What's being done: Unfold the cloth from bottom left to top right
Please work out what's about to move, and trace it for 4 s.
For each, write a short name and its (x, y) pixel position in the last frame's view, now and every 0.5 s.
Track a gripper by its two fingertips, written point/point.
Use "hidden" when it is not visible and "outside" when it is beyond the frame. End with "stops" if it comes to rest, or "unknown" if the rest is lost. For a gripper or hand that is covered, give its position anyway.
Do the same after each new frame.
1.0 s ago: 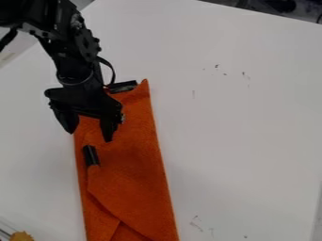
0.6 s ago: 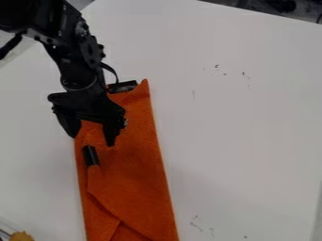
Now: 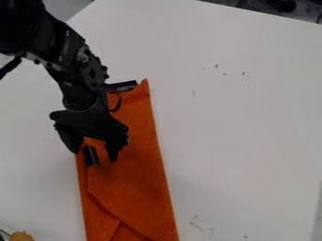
orange cloth: (124, 170) (124, 170) (126, 170) (128, 170) (129, 169) (131, 168) (136, 167) (145, 165) (154, 165)
black robot gripper: (76, 153)/(113, 161) (78, 156)/(112, 164) (87, 160)/(104, 164) (108, 154)/(115, 155) (135, 140)/(142, 141) (160, 128)/(166, 130) (179, 127)/(185, 129) (203, 132)/(214, 134) (224, 126)/(265, 137)

